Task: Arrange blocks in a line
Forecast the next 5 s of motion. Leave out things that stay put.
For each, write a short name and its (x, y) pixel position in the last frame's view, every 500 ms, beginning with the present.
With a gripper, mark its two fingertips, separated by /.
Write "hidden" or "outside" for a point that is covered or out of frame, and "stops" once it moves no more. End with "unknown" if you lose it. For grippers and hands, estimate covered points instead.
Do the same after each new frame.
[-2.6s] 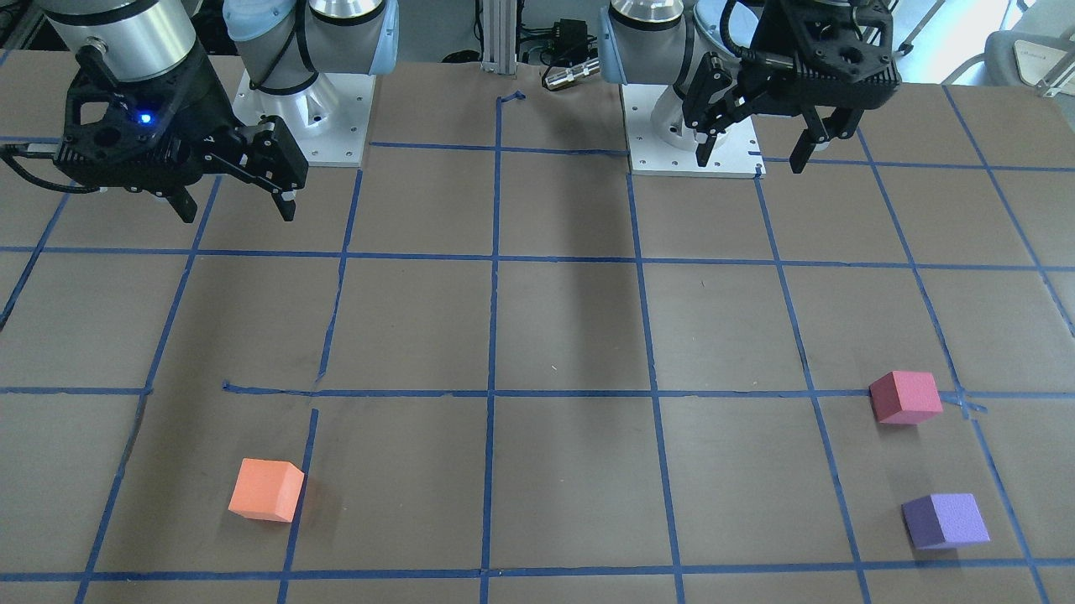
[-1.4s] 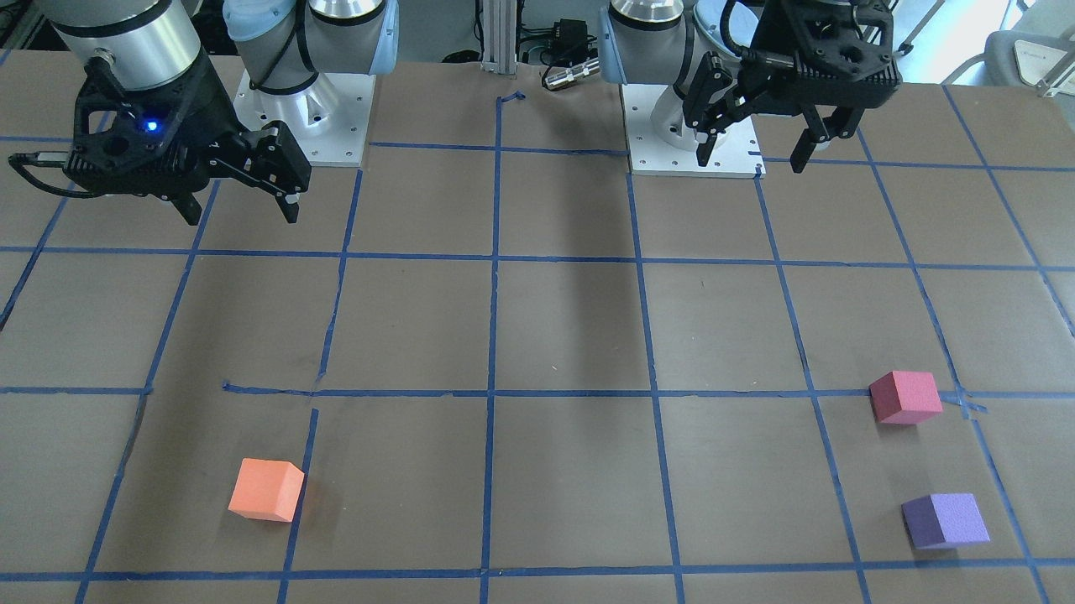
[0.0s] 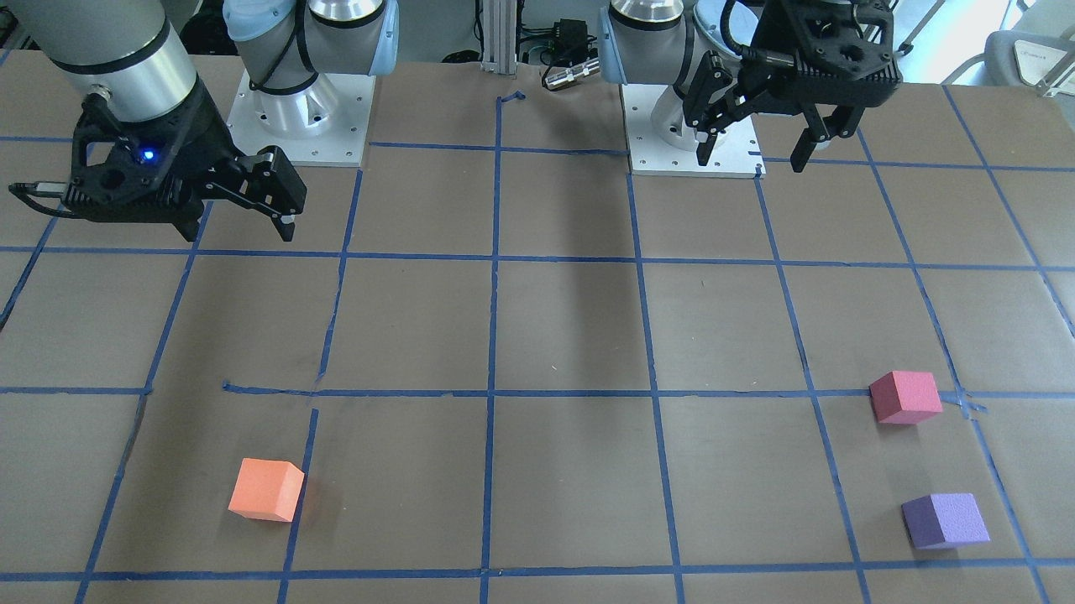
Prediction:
orange block: (267, 490) (267, 490) (267, 490) (267, 490) (267, 490) (268, 491) (268, 493) (313, 488) (380, 479) (446, 471) (493, 466)
robot's right gripper: (286, 234)/(197, 235) (282, 275)/(196, 275) (290, 379)/(210, 379) (296, 455)/(222, 452) (298, 480)/(229, 474) (302, 486)/(235, 479) (298, 487)/(250, 483) (297, 496)/(255, 494) (378, 491)/(334, 494) (466, 464)/(425, 470) (521, 456)/(482, 461)

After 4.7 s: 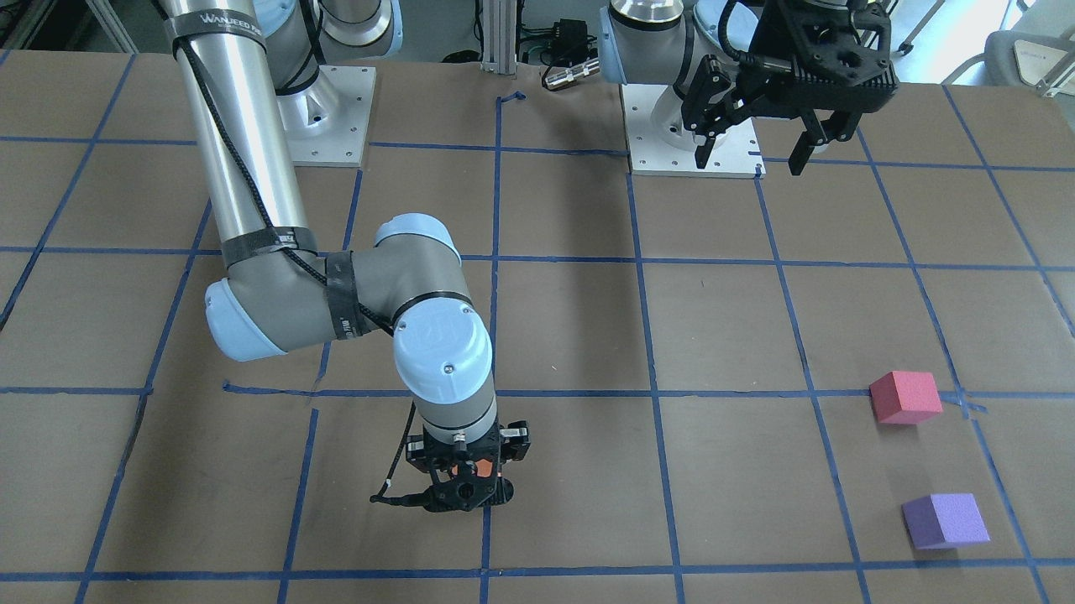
orange block: (470, 468) (505, 465) (512, 465) (514, 465) (514, 465) (514, 465) (514, 465) (514, 465) (514, 465) (540, 463) (676, 456)
robot's left gripper: (788, 171)/(703, 165) (788, 171)/(703, 165) (788, 171)/(703, 165) (788, 176)/(703, 170) (769, 185)/(685, 173) (756, 261)/(675, 255) (663, 371)/(587, 374) (577, 438)/(509, 444) (546, 463)/(482, 470) (541, 469)/(504, 471) (699, 457)/(660, 461)
robot's right gripper: (493, 460)/(452, 466) (527, 454)/(489, 458) (530, 451)/(490, 455) (546, 446)/(482, 451) (512, 427)/(439, 429) (363, 338)/(274, 340) (309, 283)/(216, 282) (306, 235)/(216, 233) (282, 226)/(191, 229) (279, 220)/(193, 216) (278, 213)/(191, 209)

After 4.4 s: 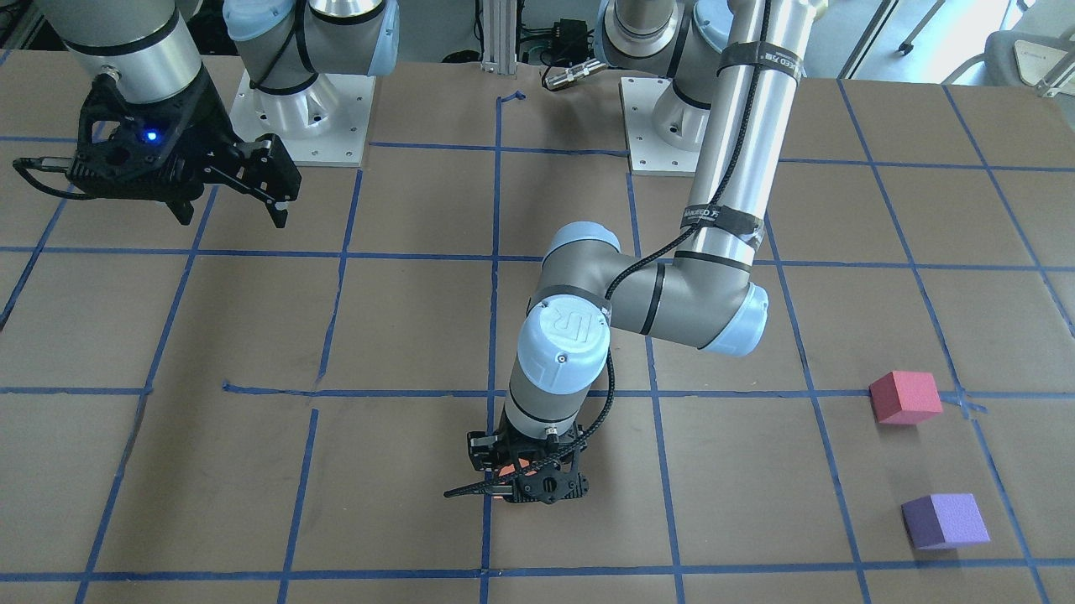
orange block: (514, 465) (650, 458) (787, 450) (923, 443) (941, 444) (954, 445) (943, 448) (933, 452) (927, 452) stops
robot's left gripper: (535, 468)/(494, 472) (665, 463)/(626, 466) (849, 446)/(810, 448) (954, 446)/(921, 447) (963, 448)/(932, 449) (966, 447)/(936, 449) (960, 455)/(931, 456) (944, 457)/(915, 459) (936, 456)/(907, 457) (938, 454)/(905, 455) (970, 452)/(916, 452)
robot's right gripper: (277, 222)/(189, 220) (279, 215)/(192, 210) (276, 211)/(187, 207) (274, 212)/(186, 208) (276, 212)/(188, 209) (275, 207)/(187, 203) (275, 201)/(186, 196) (277, 197)/(187, 193) (282, 194)/(192, 194) stops

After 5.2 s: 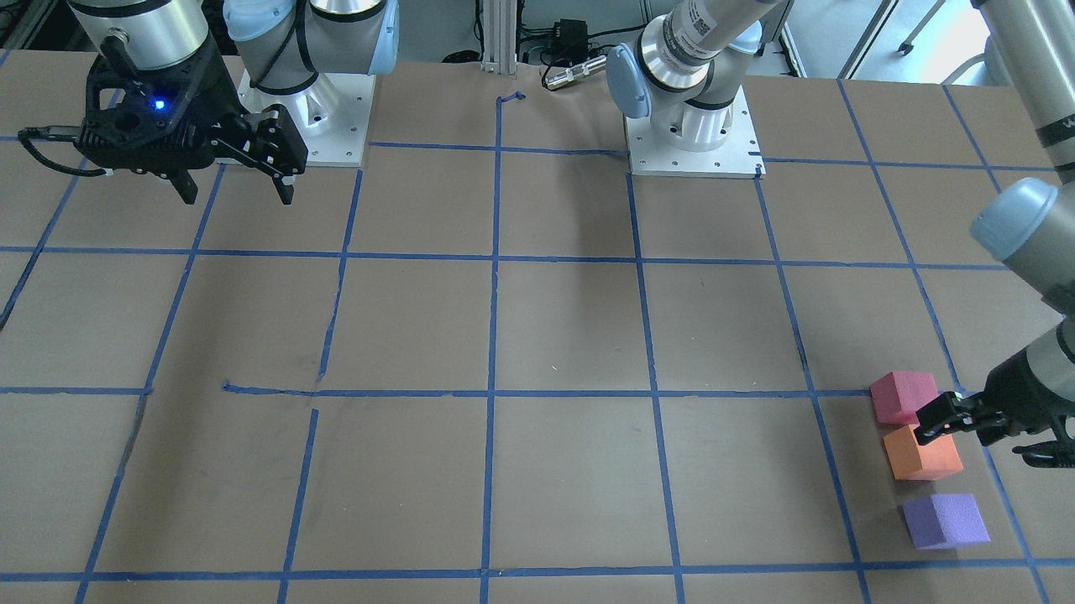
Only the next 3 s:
robot's left gripper: (974, 440)/(916, 440) (884, 344)/(817, 348) (723, 238)/(639, 228) (708, 191)/(622, 181) (734, 170)/(647, 164) stops

